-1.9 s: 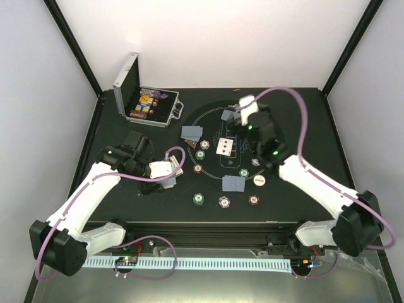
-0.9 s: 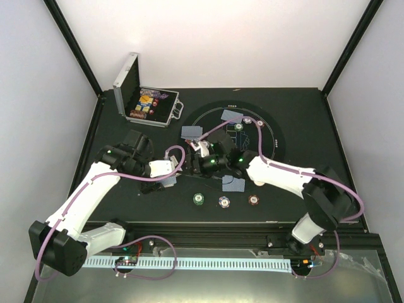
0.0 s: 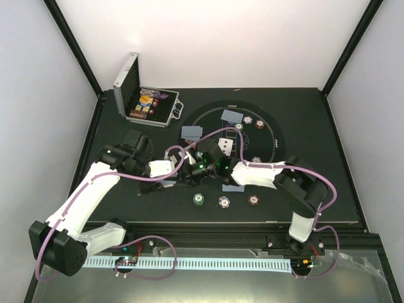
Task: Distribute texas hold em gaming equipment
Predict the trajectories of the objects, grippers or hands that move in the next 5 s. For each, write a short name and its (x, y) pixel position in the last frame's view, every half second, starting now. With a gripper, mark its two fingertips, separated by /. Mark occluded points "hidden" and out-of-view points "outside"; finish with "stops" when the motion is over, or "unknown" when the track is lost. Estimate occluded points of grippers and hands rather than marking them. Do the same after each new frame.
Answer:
red-suited playing card: (167, 178) (171, 177) (177, 174) (200, 161) hidden hidden hidden hidden hidden hidden hidden
right gripper: (172, 178)/(173, 184) (177, 174)/(177, 177) (182, 172)/(183, 174) (205, 158)/(205, 161) (219, 152)/(222, 155) (223, 153)/(227, 157) (224, 162)/(227, 167) (222, 159)/(227, 164) (223, 162)/(227, 166) (220, 159)/(226, 164) (219, 153)/(225, 159)

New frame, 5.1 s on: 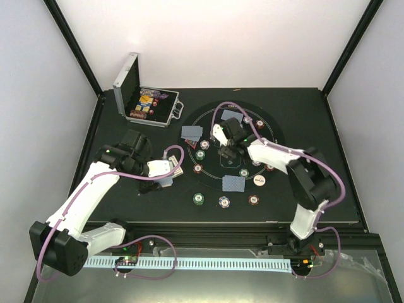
black-suited playing card: (163, 178) (163, 178) (163, 177) (163, 177) (164, 177) (169, 175) (178, 171) (194, 163) hidden hidden hidden
right gripper: (219, 151)/(225, 157) (210, 125)/(213, 136) (189, 159)/(190, 169) (174, 173)/(174, 181) (171, 175)/(172, 183) (174, 173)/(175, 177) (182, 168)/(183, 171) (208, 152)/(209, 156) (227, 144)/(231, 149) (227, 156)/(232, 161) (228, 150)/(233, 157)

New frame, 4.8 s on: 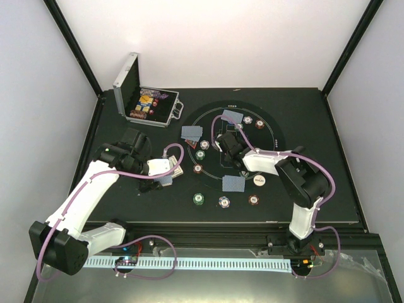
blue-backed playing card: (163, 177) (163, 176) (163, 176) (163, 175) (163, 175) (163, 175) (165, 175) (172, 172) (196, 162) (244, 135) (250, 140)
right gripper: (227, 157)/(232, 162) (232, 137)/(235, 145) (237, 116)/(238, 127) (198, 161)/(200, 170) (174, 173)/(175, 180) (166, 175)/(169, 182) (168, 175)/(170, 178) (178, 169)/(179, 172) (200, 159)/(201, 162) (247, 133)/(248, 136) (254, 138)/(255, 141)

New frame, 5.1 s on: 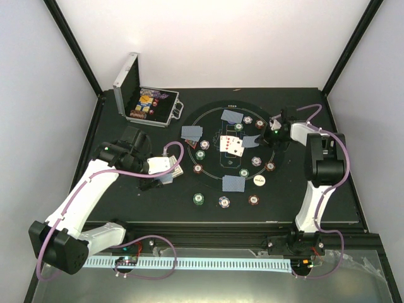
blue-backed card deck: (162, 176) (162, 176) (162, 176) (162, 176) (163, 176) (163, 176) (163, 176) (163, 176) (161, 174) (154, 173) (149, 173)
blue-backed playing card: (163, 175) (163, 175) (163, 175) (163, 175) (165, 175) (167, 175) (168, 175) (168, 175) (191, 163) (234, 142) (256, 140)
left gripper: (161, 173)/(161, 182) (161, 173)/(161, 182) (161, 173)/(161, 182) (161, 173)/(161, 182) (161, 173)/(161, 182) (162, 173)/(162, 182) (162, 173)/(162, 182) (162, 173)/(162, 182) (159, 171)/(160, 180) (153, 171)/(154, 179) (149, 171)/(150, 179)
right gripper: (256, 139)/(256, 142) (233, 143)/(236, 150) (200, 156)/(202, 166) (173, 172)/(174, 180) (171, 173)/(172, 178) (174, 170)/(175, 174) (175, 169)/(176, 173) (174, 174)/(174, 177) (197, 162)/(198, 165) (238, 142)/(239, 145) (261, 140)/(261, 143)

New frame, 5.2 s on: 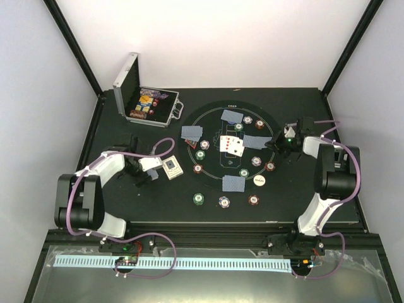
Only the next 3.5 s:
left gripper: (148, 171)/(150, 179) (149, 170)/(151, 179) (146, 170)/(151, 180) (143, 140)/(140, 153) (143, 151)/(140, 159) (151, 152)/(149, 163) (149, 145)/(148, 156) (149, 145)/(148, 156)
right gripper: (265, 143)/(266, 146) (264, 146)/(266, 150) (268, 138)/(278, 150) (295, 146)/(290, 158) (303, 148)/(293, 160) (295, 145)/(288, 156) (283, 136)/(278, 148) (283, 136)/(278, 148)

